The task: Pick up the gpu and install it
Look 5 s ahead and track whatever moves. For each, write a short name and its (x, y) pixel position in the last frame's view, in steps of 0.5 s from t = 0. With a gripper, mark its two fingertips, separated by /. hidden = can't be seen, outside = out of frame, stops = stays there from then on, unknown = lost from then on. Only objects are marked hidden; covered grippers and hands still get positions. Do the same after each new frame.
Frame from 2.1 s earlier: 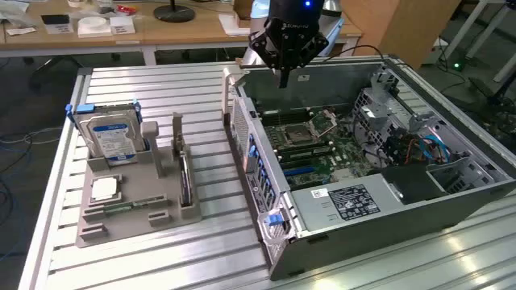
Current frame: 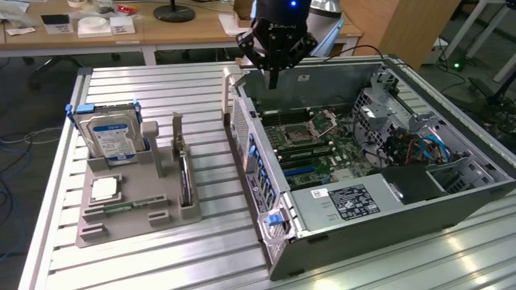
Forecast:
gripper: (271, 86)/(270, 86) (267, 86)/(266, 86) (264, 86)/(263, 87) (261, 87)/(260, 87) (257, 87)/(257, 87) (253, 88)/(253, 88) (251, 88)/(251, 88) (249, 88)/(248, 88) (246, 89)/(246, 89) (243, 89)/(243, 89) (239, 89)/(239, 89)

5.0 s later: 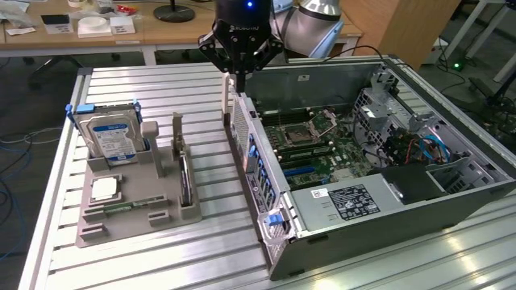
gripper: (239, 89)/(239, 89) (236, 90)/(236, 90) (233, 90)/(232, 90) (227, 91)/(227, 91) (224, 91)/(224, 91) (221, 91)/(221, 91) (218, 92)/(217, 92) (215, 92)/(214, 92) (212, 92)/(211, 92) (208, 93)/(208, 93) (205, 93)/(205, 93)

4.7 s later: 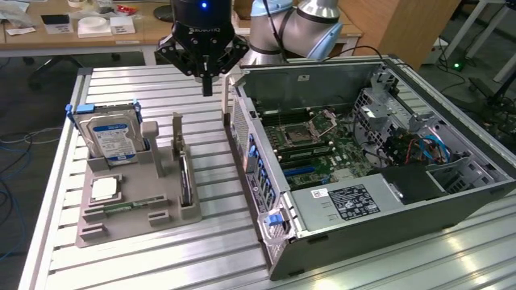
gripper: (207, 93)/(207, 93) (204, 93)/(204, 93) (201, 93)/(200, 93) (197, 94)/(197, 94) (194, 94)/(194, 94) (191, 94)/(190, 95) (186, 95)/(186, 95) (181, 96)/(181, 96) (175, 96)/(175, 96) (170, 97)/(170, 97) (168, 97)/(167, 97)

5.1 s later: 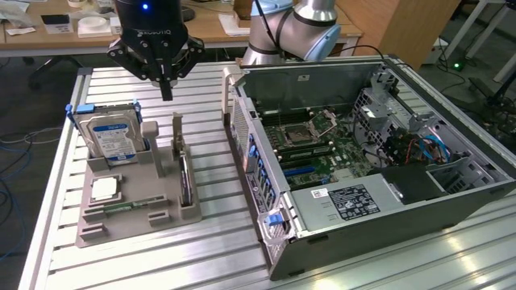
gripper: (168, 97)/(167, 97) (168, 97)/(167, 97) (167, 97)/(167, 97) (172, 97)/(163, 97) (179, 96)/(155, 97) (183, 95)/(151, 97) (184, 94)/(149, 96) (185, 97)/(149, 99) (185, 100)/(149, 102) (185, 102)/(150, 105) (186, 104)/(150, 107)

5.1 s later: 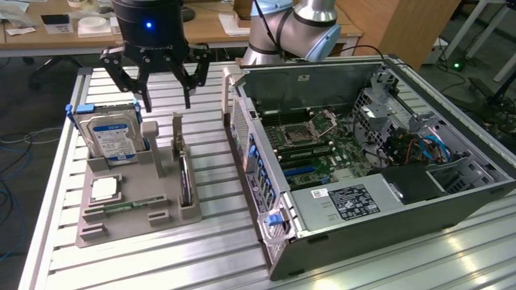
gripper: (186, 105)/(150, 108) (186, 107)/(151, 110) (186, 110)/(151, 113) (186, 113)/(152, 116) (187, 115)/(152, 119) (187, 118)/(153, 121) (187, 120)/(153, 123) (188, 123)/(154, 126) (188, 125)/(154, 129) (188, 128)/(155, 131) (188, 131)/(155, 135)

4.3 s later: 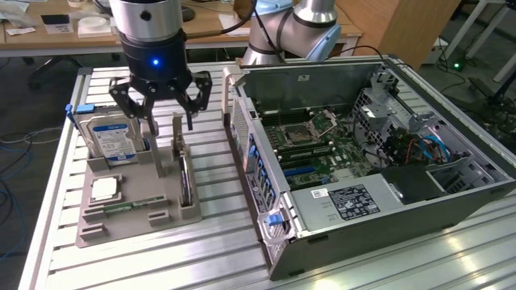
gripper: (188, 127)/(155, 130) (188, 129)/(155, 133) (189, 133)/(156, 137) (189, 136)/(156, 140) (189, 138)/(157, 142) (190, 141)/(157, 146) (189, 145)/(157, 150) (192, 148)/(160, 153) (193, 151)/(162, 156) (194, 155)/(163, 159) (196, 158)/(165, 163)

